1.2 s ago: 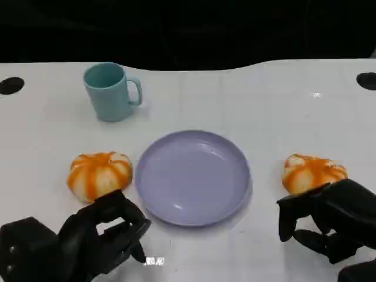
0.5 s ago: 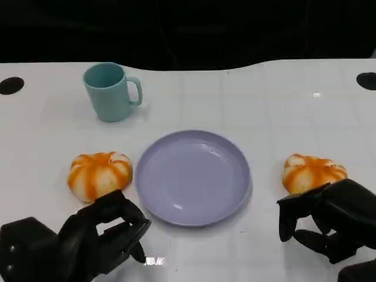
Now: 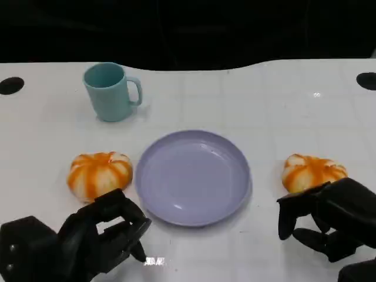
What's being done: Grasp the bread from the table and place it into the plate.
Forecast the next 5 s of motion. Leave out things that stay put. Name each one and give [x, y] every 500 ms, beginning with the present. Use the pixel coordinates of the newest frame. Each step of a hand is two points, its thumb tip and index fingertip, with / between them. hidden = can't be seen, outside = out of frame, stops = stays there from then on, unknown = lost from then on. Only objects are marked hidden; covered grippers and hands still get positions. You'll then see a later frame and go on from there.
orange striped bread roll: [315, 180] [315, 180] [315, 180] [315, 180] [315, 180] [314, 178] [313, 171] [314, 162] [290, 147] [253, 139] [223, 152]
left robot hand: [149, 221]/[144, 261] [148, 221]/[144, 261] [149, 221]/[144, 261] [150, 220]/[146, 260] [153, 221]/[149, 260] [155, 223]/[151, 262] [154, 225]/[150, 264] [154, 225]/[149, 264] [153, 225]/[147, 264] [153, 225]/[147, 264] [155, 226]/[150, 265]
right robot hand: [294, 233]/[283, 239] [299, 217]/[277, 196] [310, 209]/[280, 162] [324, 211]/[290, 150] [325, 209]/[291, 157] [321, 202]/[289, 161] [315, 190]/[288, 155] [312, 180]/[288, 148] [284, 170]/[269, 139] [249, 166]/[236, 138] [224, 175]/[206, 148]

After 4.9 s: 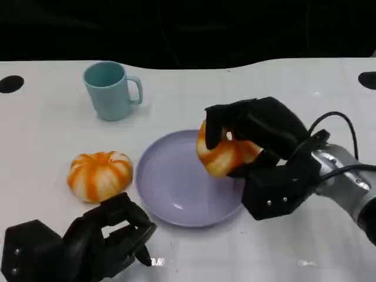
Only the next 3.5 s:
orange striped bread roll: [229, 147] [203, 170] [183, 190] [183, 193] stops
right robot hand: [227, 174]/[210, 148] [212, 181]/[187, 148] [202, 186]/[169, 146] [215, 186]/[181, 140] [243, 192]/[216, 157] [287, 213]/[261, 197] [304, 234]/[289, 237] [302, 237]/[292, 246]

